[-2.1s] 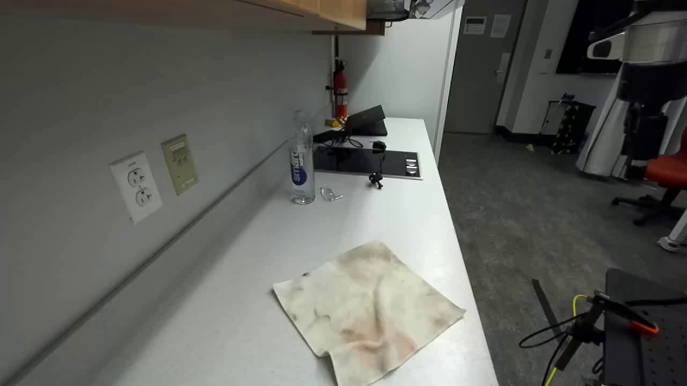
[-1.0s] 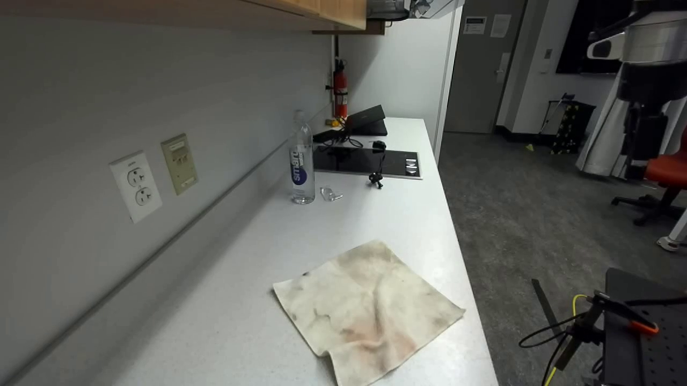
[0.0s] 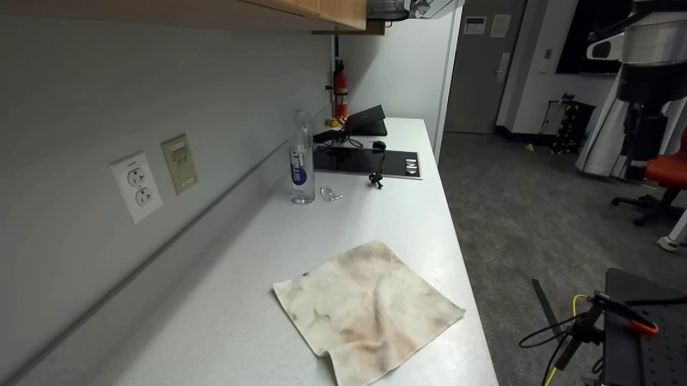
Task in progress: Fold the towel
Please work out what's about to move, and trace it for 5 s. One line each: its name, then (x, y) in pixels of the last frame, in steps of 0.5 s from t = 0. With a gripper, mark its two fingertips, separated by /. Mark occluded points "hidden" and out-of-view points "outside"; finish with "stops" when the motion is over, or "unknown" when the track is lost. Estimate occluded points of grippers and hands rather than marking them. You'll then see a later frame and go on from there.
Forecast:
gripper: (629, 153)/(633, 175) (619, 151)/(623, 174) (591, 150)/(596, 172) (544, 156)/(544, 175) (543, 156)/(543, 176) (486, 162)/(483, 178) (451, 183)/(448, 196) (448, 189)/(443, 200) (423, 206)/(415, 213) (401, 223)/(391, 231) (399, 224)/(389, 230)

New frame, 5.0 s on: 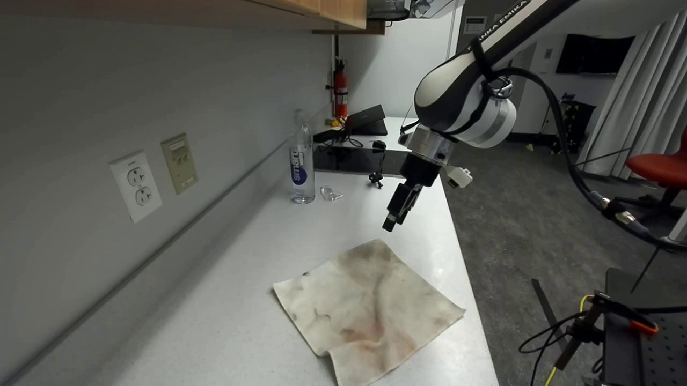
stained beige towel: (368, 310) (368, 310) (368, 310) (368, 310) (368, 310) (368, 310) (368, 310) (368, 310) (368, 313) (365, 324) (366, 330)
gripper: (399, 224)/(389, 230) (402, 237)/(389, 241) (393, 242)/(379, 243) (383, 244)/(369, 245) (377, 244)/(360, 242) (375, 252)/(356, 249) (371, 247)/(359, 248) (364, 247)/(363, 247) (360, 256)/(359, 256) (348, 300)/(348, 300) (350, 328)/(349, 328)

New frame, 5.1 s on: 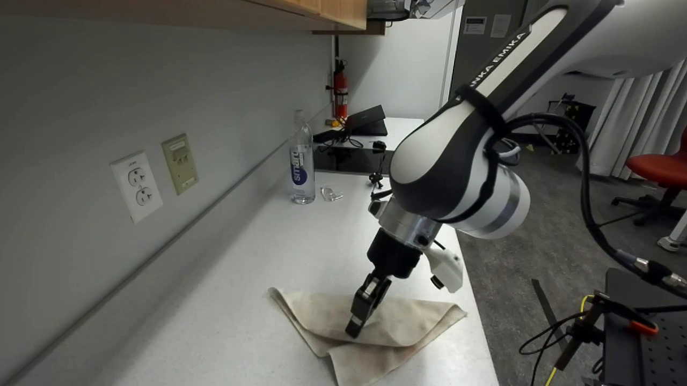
gripper: (353, 332)/(353, 333) (377, 355)/(373, 363) (379, 342)/(370, 368) (390, 344)/(382, 375) (396, 376)/outside outside (405, 379)/outside (419, 314)/(433, 355) (419, 273)/(429, 308) (423, 271)/(431, 305) (444, 286)/(453, 322)

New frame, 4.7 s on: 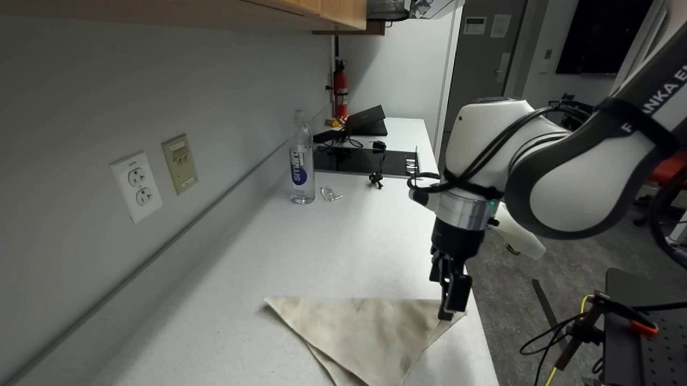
gripper: (435, 281)/(444, 316) (446, 287)/(455, 325) (450, 304)/(457, 342) (451, 303)/(457, 343) (451, 299)/(456, 339) (444, 298)/(449, 338) (443, 299)/(448, 342) (444, 298)/(449, 340) (444, 298)/(449, 340) (444, 304)/(449, 342) (444, 328)/(447, 344)

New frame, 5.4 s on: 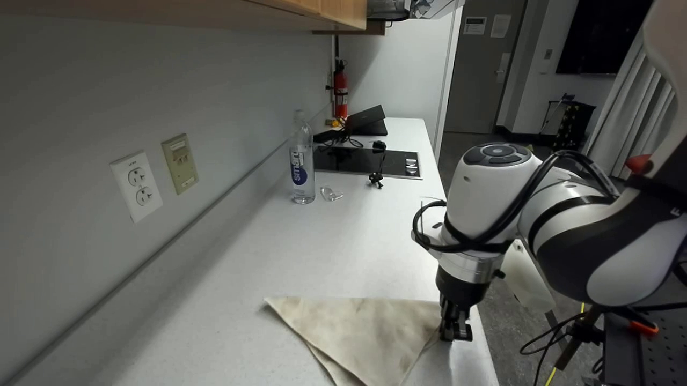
gripper: (445, 332)/(446, 337) (445, 307)/(453, 337) (444, 289)/(456, 329) (444, 296)/(454, 329) (442, 316)/(455, 351) (440, 329)/(456, 364) (454, 322)/(471, 355) (453, 299)/(474, 338) (456, 288)/(473, 326) (451, 277)/(465, 317) (438, 287)/(447, 327)

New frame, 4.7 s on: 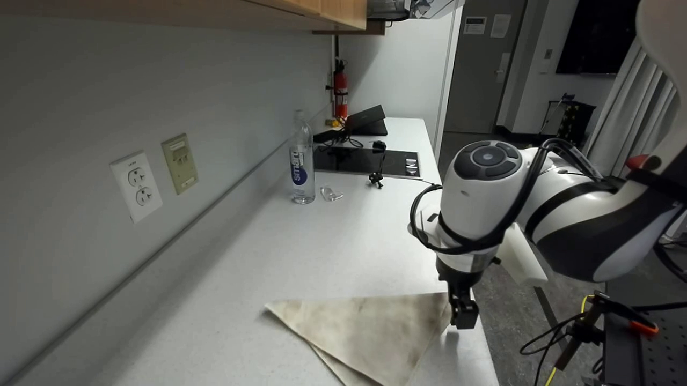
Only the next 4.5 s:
stained beige towel: (376, 332) (376, 332) (376, 332) (376, 336) (394, 338) (412, 335) (411, 325) (408, 320) (402, 329) (395, 337)
gripper: (444, 280)/(455, 321) (438, 291)/(445, 330) (442, 301)/(446, 335) (441, 324)/(442, 334) (456, 335)/(457, 336) (485, 319)/(486, 320) (440, 254)/(440, 255) (413, 258)/(413, 259) (379, 275)/(379, 276) (379, 327)/(380, 328)

